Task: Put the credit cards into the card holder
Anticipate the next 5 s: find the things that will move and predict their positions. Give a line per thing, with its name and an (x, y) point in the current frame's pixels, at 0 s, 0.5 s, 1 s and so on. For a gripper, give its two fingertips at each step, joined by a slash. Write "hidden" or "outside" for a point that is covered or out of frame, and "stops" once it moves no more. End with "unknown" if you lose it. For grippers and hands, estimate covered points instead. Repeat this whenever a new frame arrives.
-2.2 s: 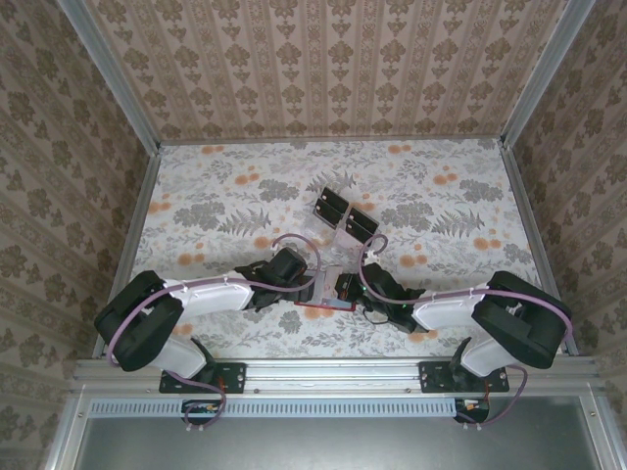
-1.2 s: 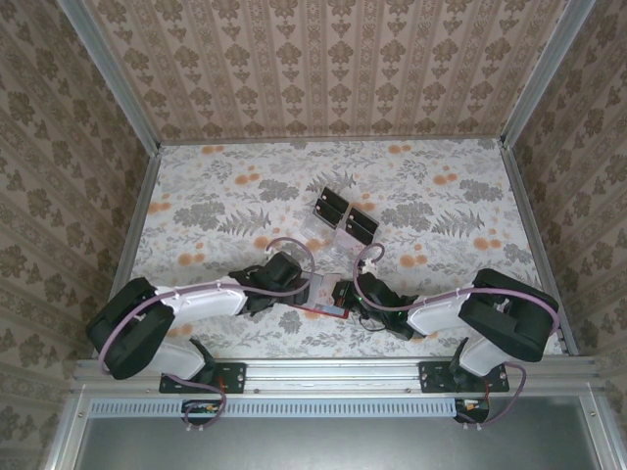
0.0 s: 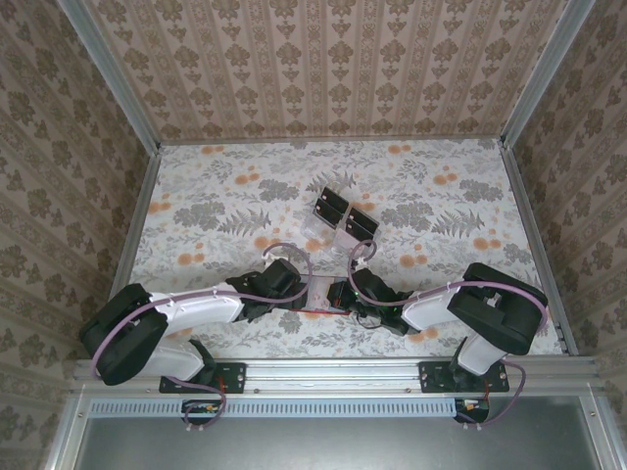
white floral credit card: (319, 293) (314, 293) (310, 293) (307, 294) (306, 294) (304, 294) (303, 295) stops
robot's left gripper: (266, 287)/(299, 291) (266, 287)/(299, 291) (265, 287)/(298, 291) (248, 286)/(282, 287) (246, 290)/(280, 292) (247, 292)/(281, 294) (248, 292)/(281, 294) (248, 292)/(282, 294) (244, 286)/(278, 287) (240, 280)/(274, 280) (248, 278)/(282, 280)
robot's right gripper: (329, 291)/(329, 292) (324, 293)/(325, 293) (316, 291)/(316, 291) (313, 286)/(328, 288) (327, 286)/(328, 286) (325, 289)/(326, 289) (315, 288)/(316, 288) (309, 289)/(310, 289) (310, 287)/(311, 287) (312, 287)/(313, 287) (324, 285)/(325, 285)

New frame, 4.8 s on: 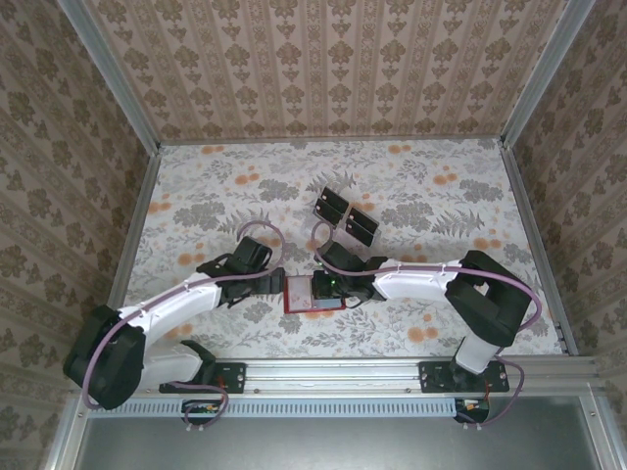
robot's left gripper: (243, 278)/(277, 278) (261, 276)/(295, 281) (267, 276)/(300, 281) (265, 274)/(299, 278) (263, 277)/(297, 282) (263, 277)/(297, 282) (260, 282)/(294, 286) (261, 287)/(295, 292) (269, 292)/(303, 298) (273, 301)/(307, 308) (279, 294)/(313, 300)
robot's right gripper: (315, 287)/(317, 287) (335, 283)/(339, 283) (328, 278)/(337, 277) (322, 284)/(336, 282) (317, 284)/(332, 283) (315, 283)/(329, 281) (305, 286)/(318, 285) (303, 285)/(316, 286) stops

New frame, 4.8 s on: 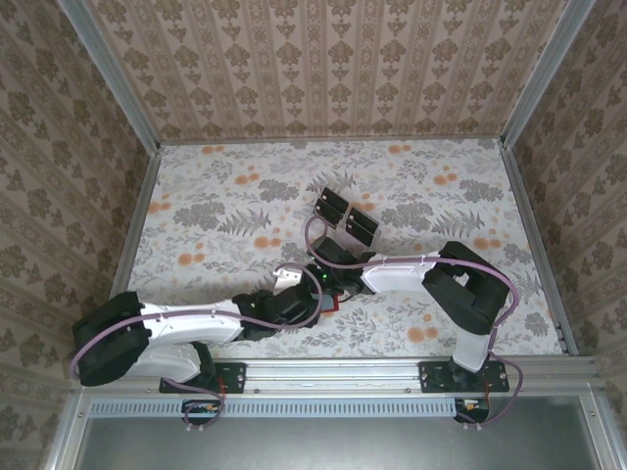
robot's left gripper: (278, 297)/(312, 304) (274, 295)/(308, 301) (270, 297)/(304, 302) (269, 297)/(303, 302) (269, 297)/(303, 302) (262, 288)/(297, 292) (239, 287)/(274, 287) (235, 286)/(270, 283) (236, 281)/(271, 277) (238, 275)/(273, 272) (238, 275)/(272, 272)
robot's right gripper: (300, 284)/(313, 285) (299, 284)/(313, 285) (305, 283)/(320, 284) (309, 286)/(325, 288) (304, 285)/(320, 287) (296, 281)/(311, 282) (273, 281)/(289, 282) (275, 278)/(292, 277) (328, 238)/(344, 235) (344, 240)/(358, 234) (345, 242)/(355, 237)

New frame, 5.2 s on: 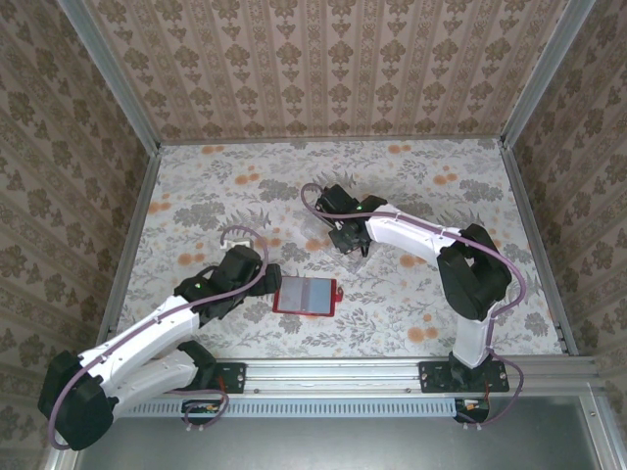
white floral credit card: (348, 244) hidden hidden hidden hidden hidden hidden hidden (327, 279) stops
robot's left gripper: (238, 275)/(272, 271) (238, 274)/(273, 272) (239, 274)/(273, 271) (239, 274)/(274, 271) (241, 273)/(275, 270) (241, 273)/(276, 270) (244, 274)/(278, 271) (256, 283)/(290, 285) (264, 284)/(297, 290) (262, 289)/(296, 294) (259, 289)/(293, 292)
robot's right gripper: (347, 242)/(353, 238) (343, 239)/(343, 239) (340, 235)/(340, 235) (328, 243)/(328, 242) (314, 278)/(315, 278) (316, 288)/(317, 288) (329, 277)/(329, 277) stops

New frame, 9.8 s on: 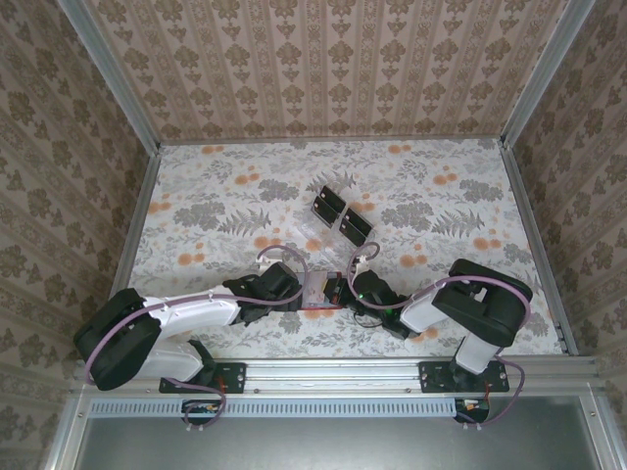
white floral credit card: (316, 288) (315, 289) (311, 290) (306, 290) (301, 290) (295, 290) (292, 290) stops
robot's left gripper: (259, 290)/(293, 292) (259, 290)/(293, 292) (259, 290)/(293, 292) (241, 289)/(276, 288) (238, 293)/(272, 292) stops
robot's right gripper: (324, 284)/(324, 285) (323, 287)/(323, 287) (317, 288)/(317, 288) (313, 288)/(313, 288) (310, 288)/(310, 288) (301, 286)/(301, 286) (296, 284)/(309, 286) (308, 280)/(309, 280) (306, 285)/(306, 285) (302, 286)/(302, 286) (298, 285)/(298, 285)

